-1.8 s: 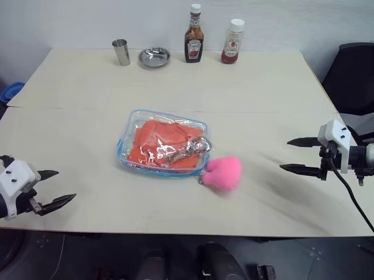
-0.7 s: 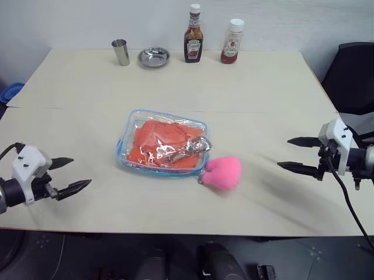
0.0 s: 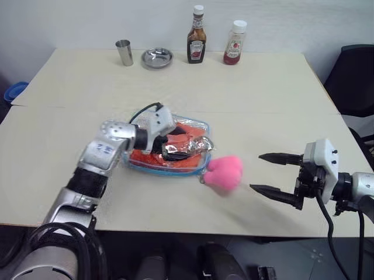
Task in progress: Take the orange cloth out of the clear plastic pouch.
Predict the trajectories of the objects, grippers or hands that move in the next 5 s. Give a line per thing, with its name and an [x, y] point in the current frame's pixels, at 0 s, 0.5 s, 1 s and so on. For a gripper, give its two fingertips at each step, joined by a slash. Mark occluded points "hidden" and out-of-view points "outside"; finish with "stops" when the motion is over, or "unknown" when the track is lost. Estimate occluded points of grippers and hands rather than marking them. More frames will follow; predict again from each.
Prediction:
clear plastic pouch with blue trim: [167, 143] [167, 143] [171, 142] [172, 142] [172, 142] [173, 145] [174, 149] stops
orange cloth: [169, 145] [169, 145] [174, 145] [174, 145] [174, 145] [174, 148] [175, 150] stops
pink plush keychain: [224, 173] [224, 173] [229, 174] [230, 174] [230, 174] [231, 175] [232, 176] [232, 176] [232, 179] [231, 177] [227, 182]
brown strap in clear wrapper: [190, 150] [190, 149] [109, 151] [70, 163] [71, 164] [70, 165] [70, 165] [70, 166] [70, 166] hidden hidden
left gripper: [186, 132]/[191, 155] [191, 143]/[191, 150] [109, 149]/[109, 153] [52, 159]/[67, 160] [81, 135]/[98, 155] [104, 148]/[115, 162] [128, 161]/[133, 169] [144, 168]/[146, 178] [151, 162]/[153, 178] [164, 156]/[166, 173] [181, 161]/[182, 175]
right gripper: [258, 156]/[250, 185] [259, 155]/[247, 183] [231, 152]/[226, 183] [214, 149]/[213, 180] [221, 155]/[219, 184] [227, 157]/[222, 184] [233, 158]/[226, 185] [247, 158]/[235, 180] [251, 165]/[240, 176] [247, 168]/[239, 174] [238, 175]/[233, 182]

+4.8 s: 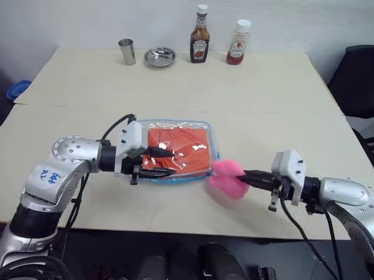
clear plastic pouch with blue trim: [174, 150] [173, 151] [173, 152] [172, 152] [172, 152] [174, 149] [178, 147] [183, 151] [184, 154] stops
orange cloth: [175, 152] [174, 152] [174, 152] [174, 152] [174, 152] [175, 150] [179, 148] [185, 152] [186, 154] stops
pink plush keychain: [229, 178] [223, 187] [217, 196] [215, 200] [215, 198] [200, 195] [171, 190] [130, 179] [117, 173] [120, 171] [120, 172]
left gripper: [175, 155]/[176, 171] [190, 169]/[191, 181] [205, 184]/[206, 191] [204, 191]/[204, 196] [203, 189]/[203, 194] [186, 187]/[185, 192] [153, 185]/[152, 191] [112, 180]/[113, 185] [98, 164]/[104, 170] [107, 142]/[116, 154] [156, 158]/[156, 178]
right gripper: [242, 171]/[236, 177] [231, 180]/[229, 191] [221, 189]/[221, 205] [221, 165]/[223, 192] [203, 168]/[206, 180] [204, 169]/[205, 173] [210, 167]/[211, 170] [219, 169]/[221, 173] [222, 166]/[225, 180] [225, 158]/[228, 189] [225, 167]/[226, 199]

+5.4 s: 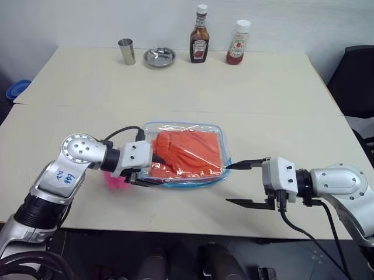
clear plastic pouch with blue trim: [185, 154] [189, 151] [194, 148] [196, 148] [196, 149] [196, 149] [196, 149] [201, 148] [213, 148] [210, 144] [199, 157]
orange cloth: [186, 155] [190, 152] [195, 148] [197, 149] [198, 150] [198, 150] [198, 149] [202, 150] [217, 172] [256, 207] [278, 166]
pink plush keychain: [119, 172] [125, 173] [132, 174] [139, 177] [141, 177] [141, 177] [141, 177] [146, 176] [149, 173] [146, 170] [142, 183]
brown strap in clear wrapper: hidden hidden hidden [70, 166] [70, 166] [70, 166] [70, 166] [76, 165] stops
left gripper: [166, 163]/[164, 183] [166, 161]/[166, 175] [170, 160]/[172, 165] [175, 163]/[178, 166] [177, 164]/[180, 167] [178, 164]/[180, 167] [178, 163]/[180, 167] [183, 156]/[186, 159] [184, 153]/[186, 156] [174, 147]/[176, 150] [172, 177]/[174, 181]
right gripper: [225, 167]/[226, 199] [225, 167]/[225, 198] [224, 166]/[224, 197] [210, 169]/[208, 180] [204, 164]/[203, 173] [207, 162]/[205, 177] [205, 159]/[204, 171] [207, 167]/[209, 172] [224, 191]/[228, 196] [278, 199]/[281, 204] [296, 160]/[296, 165]

